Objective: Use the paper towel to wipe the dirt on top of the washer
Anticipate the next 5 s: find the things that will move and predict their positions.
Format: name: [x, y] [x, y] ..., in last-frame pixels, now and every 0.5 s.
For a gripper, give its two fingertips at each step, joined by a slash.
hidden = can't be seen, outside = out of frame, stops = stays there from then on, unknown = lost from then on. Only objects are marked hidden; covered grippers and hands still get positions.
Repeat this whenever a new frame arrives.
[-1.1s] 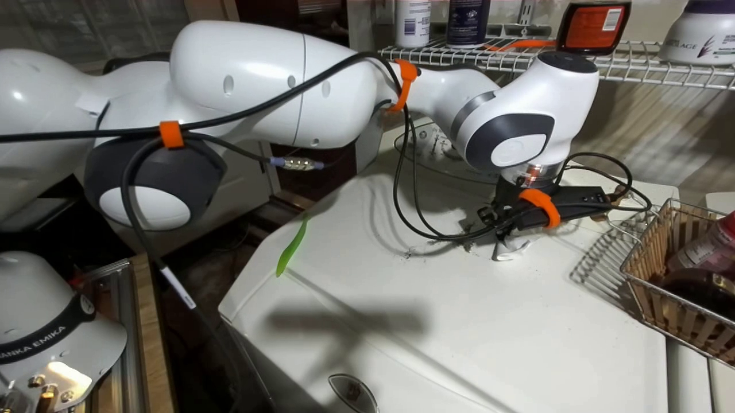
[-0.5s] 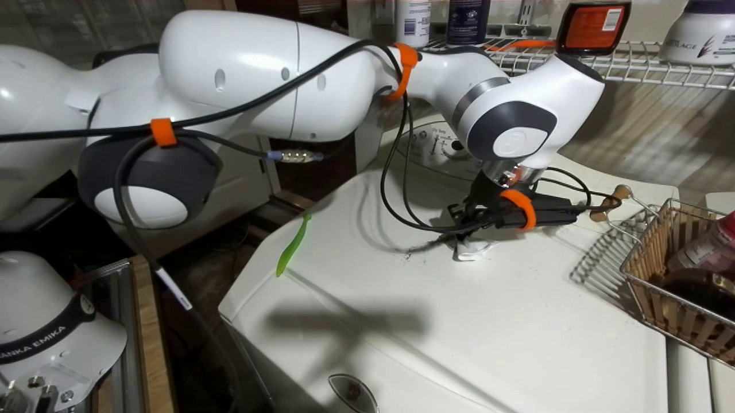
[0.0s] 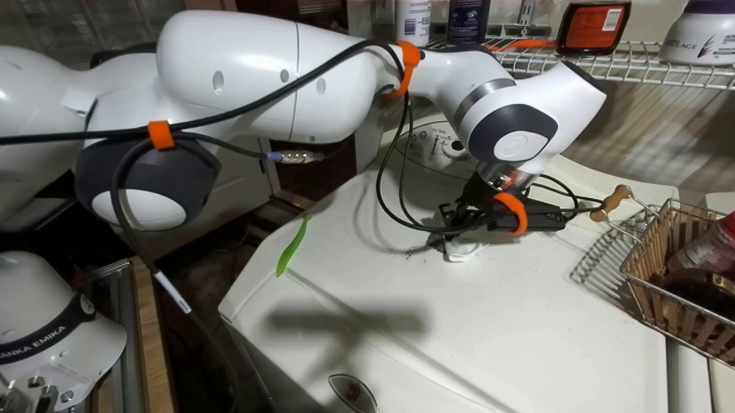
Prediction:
white paper towel: [463, 245] [500, 237] [516, 243] [529, 263] [547, 276] [546, 278] [537, 278] [505, 264] [470, 257] [477, 254] [511, 256]
gripper: [450, 241]/[448, 241] [486, 232]/[484, 232] [511, 238]/[509, 238] [525, 259]/[523, 259] [549, 274]/[547, 274] [543, 275]/[541, 275] [539, 279]/[537, 279] [507, 260]/[505, 260] [468, 254]/[467, 254] [474, 250]/[472, 250] [515, 246]/[513, 247]

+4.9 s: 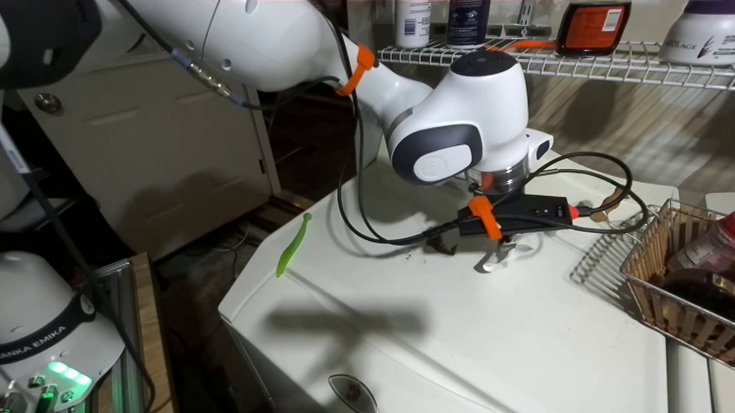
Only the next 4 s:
white paper towel: [505, 251] [548, 288] [567, 333] [564, 339] [543, 323] [535, 308] [528, 302] stops
gripper: [507, 245]/[505, 245] [553, 283]/[551, 282] [584, 322]/[571, 320] [612, 312]/[559, 302] [613, 309]/[542, 287] [610, 299]/[541, 275] [596, 310]/[531, 280] [562, 287]/[503, 257] [502, 254]/[449, 225]

